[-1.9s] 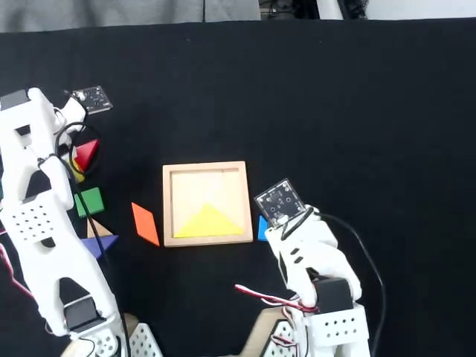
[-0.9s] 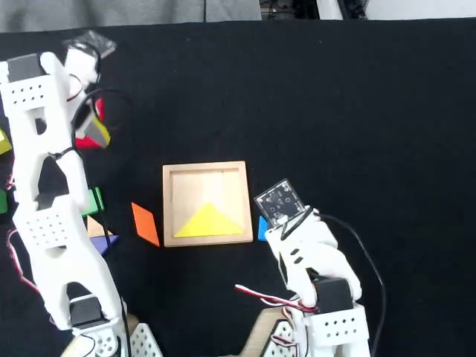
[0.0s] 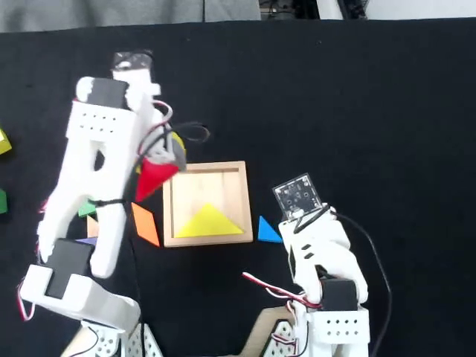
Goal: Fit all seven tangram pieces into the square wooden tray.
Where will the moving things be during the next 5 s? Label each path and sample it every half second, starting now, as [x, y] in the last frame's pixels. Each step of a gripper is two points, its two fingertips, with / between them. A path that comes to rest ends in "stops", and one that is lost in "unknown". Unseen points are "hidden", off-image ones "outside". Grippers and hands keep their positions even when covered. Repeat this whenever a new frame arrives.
large red triangle: [154, 168] [175, 190] [180, 193] [183, 197] [184, 200] [186, 201] [188, 201] [188, 201] [187, 201] stops
left gripper: [181, 167]/[140, 169] [202, 187]/[158, 195] [205, 191]/[164, 197] [207, 195]/[167, 200] [207, 198]/[166, 203] [212, 198]/[166, 205] [219, 184]/[165, 193] [250, 190]/[195, 197] [259, 203]/[207, 205] [255, 197]/[204, 200] [250, 187]/[199, 193]
right gripper: [306, 216]/[296, 220] [306, 216]/[296, 220] [306, 216]/[296, 220] [306, 216]/[296, 220] [306, 216]/[296, 220] [306, 216]/[296, 220] [306, 216]/[296, 220] [322, 213]/[310, 216] [326, 213]/[314, 215] stops

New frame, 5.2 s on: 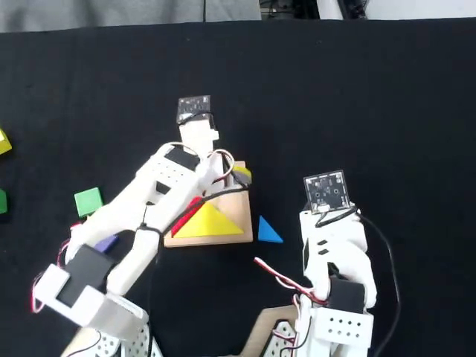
left gripper: [248, 183]/[196, 190] [216, 160]/[160, 168] [184, 138]/[123, 145] [101, 164]/[46, 176] [58, 227]/[7, 242] [92, 267]/[45, 279] [82, 270]/[41, 283] [72, 251]/[44, 264] [56, 256]/[35, 266] [35, 275]/[20, 280] [26, 283]/[13, 286]
right gripper: [326, 213]/[315, 215] [326, 213]/[315, 215] [326, 213]/[315, 215] [323, 213]/[311, 215] [322, 213]/[310, 216] [296, 213]/[286, 219] [277, 195]/[265, 201] [244, 182]/[231, 190] [211, 181]/[195, 191] [178, 189]/[159, 199] [156, 213]/[130, 226]

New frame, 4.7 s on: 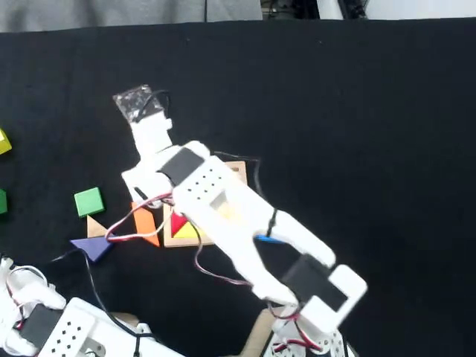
orange parallelogram: [146, 224] [146, 224] [146, 224] [146, 224] [144, 221] [138, 205] [136, 191] [138, 179] [154, 174] [192, 181] [230, 188]
right gripper: [165, 192]/[144, 202] [153, 220]/[125, 233] [155, 220]/[124, 233] [154, 220]/[123, 232] [153, 216]/[128, 227] [148, 200]/[125, 210] [147, 186]/[123, 197] [148, 174]/[123, 186] [164, 169]/[138, 181] [202, 175]/[177, 185] [239, 181]/[216, 189]

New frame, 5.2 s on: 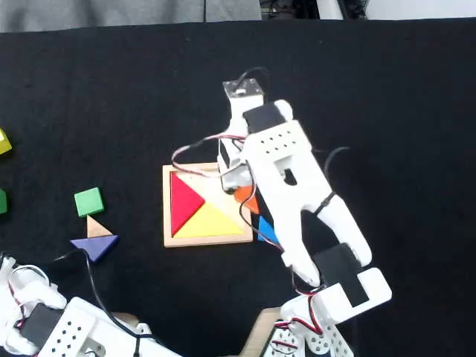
orange parallelogram: [245, 190] [242, 195] [239, 200] [237, 204] [235, 207] stops
right gripper: [254, 183]/[231, 190] [252, 189]/[229, 196] [249, 194]/[227, 201] [246, 199]/[226, 205] [245, 202]/[224, 208] [244, 202]/[223, 208] [245, 202]/[223, 208] [245, 203]/[222, 208] [244, 203]/[221, 209] [244, 204]/[220, 209] [244, 179]/[219, 184]

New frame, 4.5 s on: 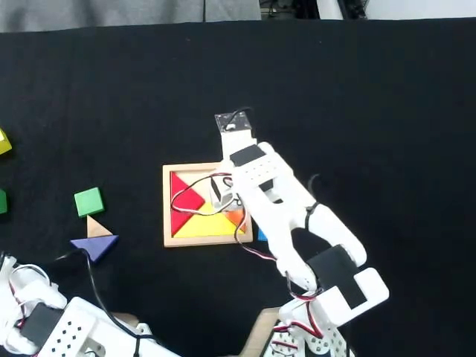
left gripper: [26, 283]/[13, 286] [26, 283]/[13, 286] [26, 283]/[13, 286] [26, 283]/[13, 286] [26, 283]/[13, 286] [27, 280]/[14, 284] [31, 268]/[16, 274] [73, 216]/[51, 223] [80, 216]/[59, 219] [82, 230]/[64, 231] [82, 249]/[67, 245]
right gripper: [244, 204]/[220, 209] [244, 179]/[219, 184] [231, 171]/[212, 176] [231, 175]/[213, 181] [231, 180]/[213, 184] [243, 179]/[225, 183] [299, 170]/[280, 170] [316, 169]/[297, 167] stops

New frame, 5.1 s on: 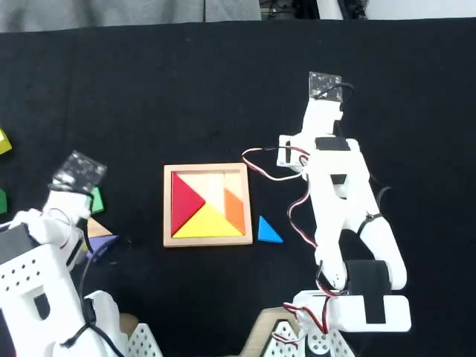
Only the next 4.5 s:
purple triangle: [94, 246] [94, 246] [96, 244] [107, 230] [126, 200] [133, 199] stops
small tan triangle: [96, 229] [96, 229] [96, 227] [97, 221] hidden [109, 198] stops
green square: [89, 202] hidden [89, 201] [92, 195] [103, 184] [105, 182] [103, 185] stops
left gripper: [82, 254]/[67, 248] [85, 268]/[71, 260] [86, 265]/[73, 256] [92, 247]/[80, 239] [110, 222]/[99, 215] [105, 208]/[93, 202] [86, 234]/[74, 228] [64, 242]/[52, 236] [42, 249]/[30, 244] [31, 249]/[19, 244]

